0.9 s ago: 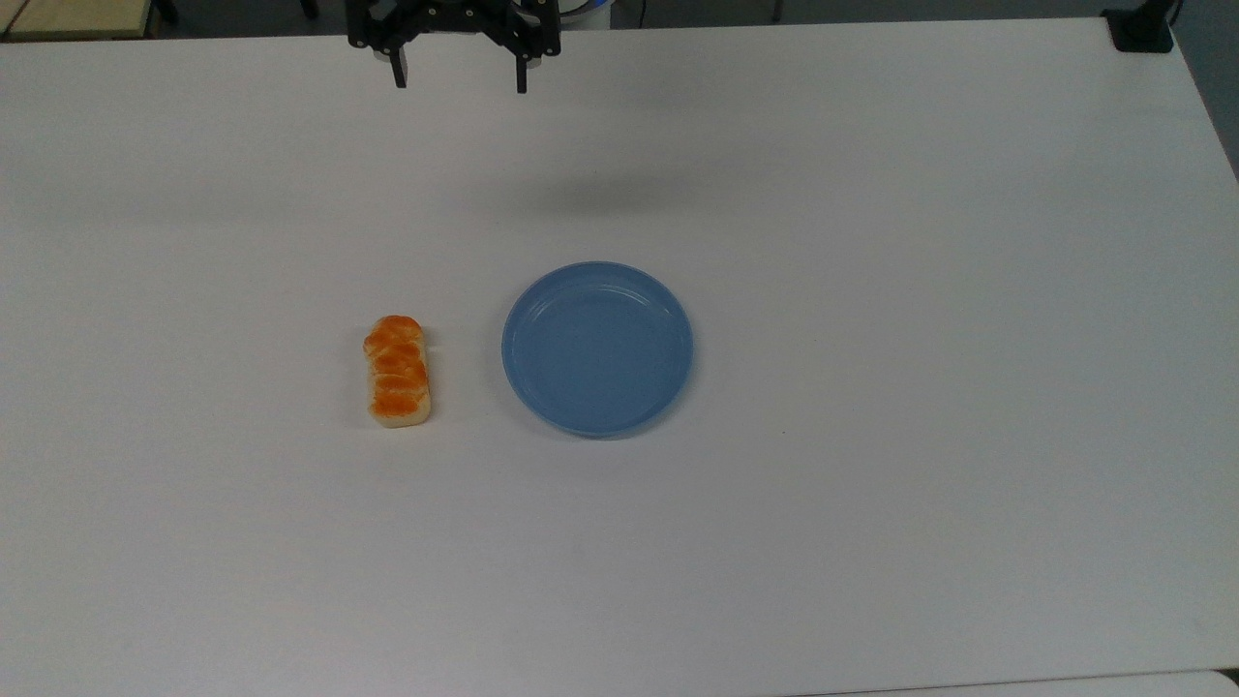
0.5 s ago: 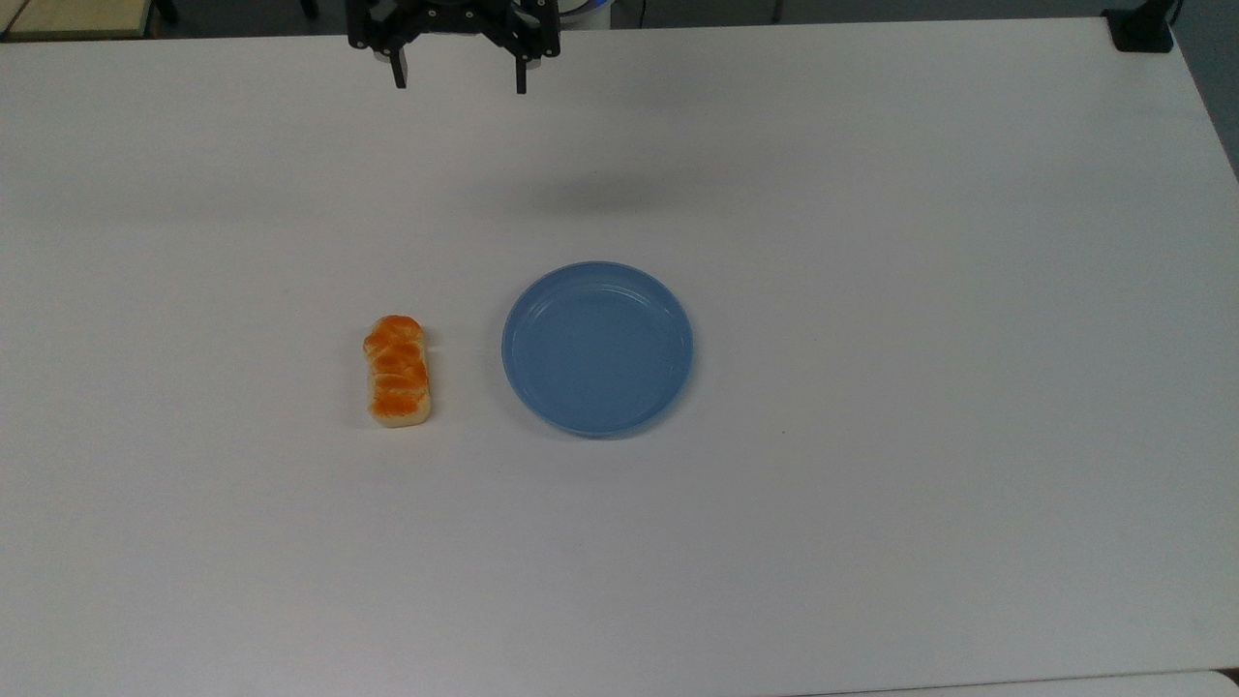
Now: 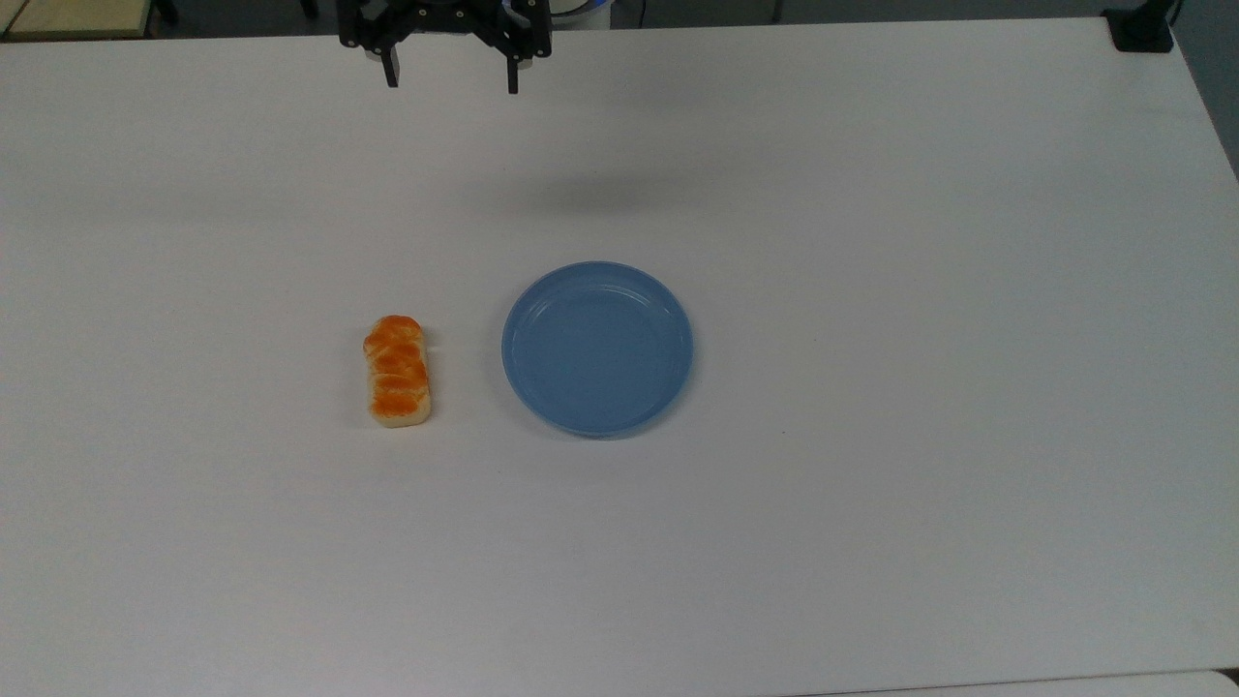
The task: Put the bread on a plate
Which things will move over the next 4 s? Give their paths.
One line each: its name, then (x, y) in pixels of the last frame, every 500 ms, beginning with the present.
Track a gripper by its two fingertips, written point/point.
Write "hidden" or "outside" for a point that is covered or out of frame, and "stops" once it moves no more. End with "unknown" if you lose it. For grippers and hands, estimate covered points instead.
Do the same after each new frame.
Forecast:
golden bread roll: (397, 370) (397, 370) (397, 370) (397, 370) (397, 370) (403, 374) (492, 337) (572, 327) (591, 335)
gripper: (398, 78)/(505, 84) (364, 82)/(472, 88) (318, 179)/(421, 186) (334, 289)/(426, 292) (357, 376)/(441, 377) (389, 403)/(427, 404) (468, 355)/(500, 355) (577, 345)/(608, 346) (567, 351)/(618, 356)

